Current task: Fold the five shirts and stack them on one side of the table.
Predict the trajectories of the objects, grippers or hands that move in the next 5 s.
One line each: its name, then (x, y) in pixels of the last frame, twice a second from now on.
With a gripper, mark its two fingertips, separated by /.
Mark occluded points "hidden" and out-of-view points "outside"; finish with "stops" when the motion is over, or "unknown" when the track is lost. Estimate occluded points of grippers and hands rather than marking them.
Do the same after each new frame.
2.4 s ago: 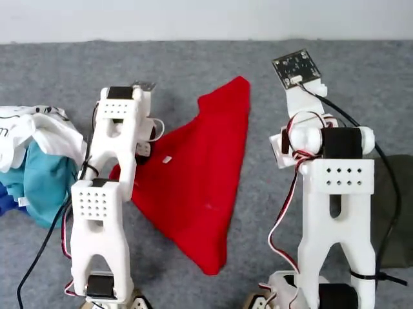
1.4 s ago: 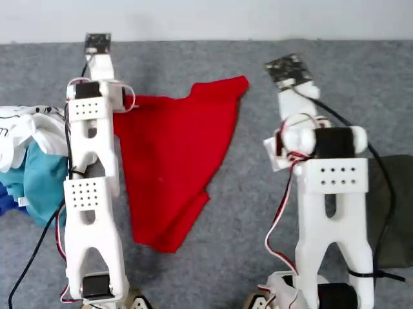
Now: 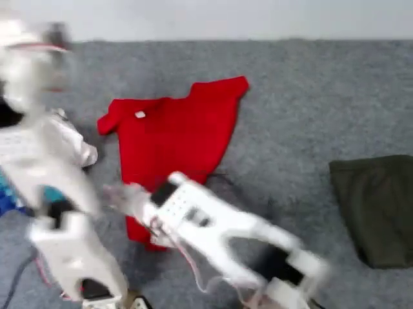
red shirt: (172, 152) (172, 152) (172, 152) (172, 152) (172, 152) (172, 152) (172, 152) (175, 151) (191, 146) (205, 142) (215, 141)
left gripper: (57, 89)/(66, 72) (59, 87)/(71, 66) (62, 85)/(76, 59) (63, 84)/(78, 57) (63, 84)/(78, 57) (53, 84)/(67, 58) (43, 85)/(55, 59) (39, 85)/(51, 59) (40, 86)/(52, 60) (56, 93)/(70, 74) (135, 136)/(151, 140)
right gripper: (154, 227)/(164, 206) (163, 219)/(174, 199) (172, 212)/(184, 193) (177, 208)/(188, 192) (180, 207)/(188, 196) (179, 204)/(185, 196) (177, 201)/(182, 196) (190, 183)/(194, 180) (241, 151)/(246, 149) (296, 133)/(301, 133) (313, 129)/(318, 129)

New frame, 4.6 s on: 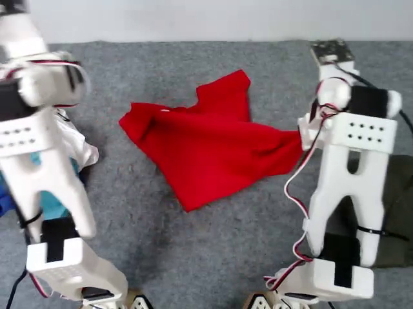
red shirt: (207, 142) (217, 141) (215, 140) (213, 138) (210, 134) stops
left gripper: (64, 97)/(78, 81) (153, 145)/(170, 154) (171, 144)/(187, 152) (188, 125)/(199, 129) (188, 113)/(194, 114) (151, 100)/(165, 102) (167, 161)/(183, 168) (180, 181)/(198, 191) (191, 194)/(206, 202) (195, 193)/(204, 198) (196, 189)/(203, 193)
right gripper: (307, 135)/(312, 135) (315, 127)/(320, 127) (303, 129)/(308, 128) (293, 132)/(298, 130) (281, 135)/(286, 134) stops

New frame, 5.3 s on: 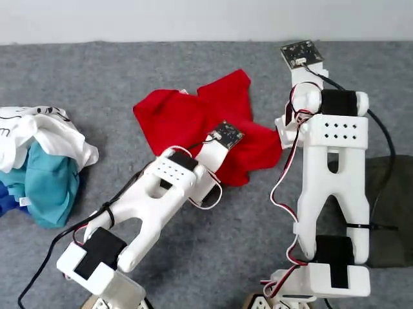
red shirt: (207, 132) (209, 127) (207, 127) (184, 145) (179, 147) (177, 148) stops
left gripper: (197, 187)/(201, 191) (144, 152)/(149, 154) (107, 126)/(111, 129) (92, 133)/(95, 136) (97, 151)/(102, 154) (104, 146)/(108, 148) (107, 142)/(112, 143) (92, 145)/(97, 145) (88, 146)/(93, 146) stops
right gripper: (284, 135)/(289, 133) (295, 129)/(301, 128) (331, 127)/(339, 125) (316, 155)/(331, 148) (218, 194)/(233, 178) (182, 215)/(195, 197) (167, 206)/(181, 188) (175, 185)/(189, 167) (173, 186)/(187, 169) (168, 192)/(181, 176) (170, 187)/(176, 181)

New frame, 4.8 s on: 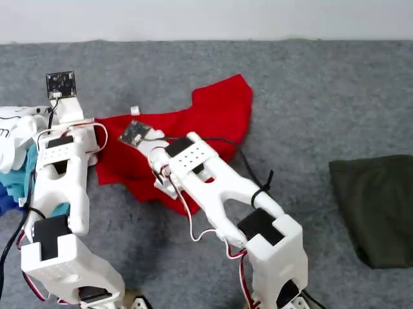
red shirt: (176, 149) (176, 146) (179, 138) (184, 136) (190, 133) (195, 114) (199, 82) (212, 59) (208, 81) (190, 125) (187, 133)
left gripper: (88, 146)/(93, 147) (88, 146)/(93, 147) (89, 145)/(94, 145) (93, 138)/(97, 139) (96, 131)/(101, 132) (98, 87)/(103, 88) (109, 32)/(115, 33) (104, 8)/(109, 9) (107, 53)/(112, 55) (127, 130)/(132, 131) (117, 140)/(122, 142)
right gripper: (169, 189)/(176, 180) (174, 178)/(179, 174) (200, 144)/(205, 141) (247, 128)/(251, 125) (293, 111)/(298, 109) (298, 75)/(303, 73) (303, 30)/(308, 28) (323, 15)/(328, 13) (302, 66)/(311, 60) (247, 145)/(262, 132) (205, 136)/(221, 125)

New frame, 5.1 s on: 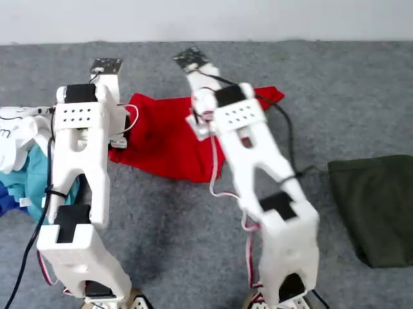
red shirt: (187, 133) (187, 133) (188, 133) (190, 131) (192, 134) (194, 139) (195, 140) (195, 140) (195, 138) (197, 140) (197, 153)
left gripper: (113, 139)/(118, 140) (111, 139)/(116, 140) (111, 139)/(116, 140) (111, 139)/(116, 140) (111, 139)/(116, 140) (111, 139)/(116, 141) (111, 140)/(116, 141) (111, 140)/(116, 141) (110, 143)/(116, 145) (105, 156)/(110, 158) (102, 174)/(107, 177)
right gripper: (197, 130)/(213, 120) (173, 127)/(190, 116) (175, 134)/(182, 129) (189, 121)/(194, 117) (209, 131)/(216, 124) (220, 142)/(231, 133) (221, 142)/(231, 133) (220, 141)/(225, 136) (226, 128)/(231, 125) (261, 124)/(269, 118) (293, 154)/(305, 145)

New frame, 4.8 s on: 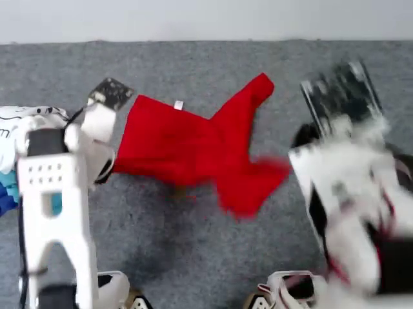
red shirt: (199, 149) (194, 158) (192, 161) (192, 161) (192, 161) (193, 160) (198, 149) (197, 146) (205, 156) (213, 160) (221, 162)
left gripper: (103, 165)/(108, 167) (101, 188)/(105, 191) (105, 201)/(108, 204) (105, 201)/(108, 204) (106, 204)/(110, 207) (106, 205)/(110, 208) (106, 205)/(110, 208) (106, 205)/(110, 208) (103, 191)/(107, 194) (100, 188)/(104, 191) (97, 188)/(101, 191)
right gripper: (298, 140)/(310, 129) (285, 175)/(297, 169) (239, 194)/(254, 183) (243, 191)/(251, 183) (244, 189)/(249, 184) (251, 180)/(256, 176) (288, 139)/(294, 135) (302, 139)/(308, 135) (297, 180)/(302, 177) (312, 186)/(317, 183) (333, 181)/(339, 179)

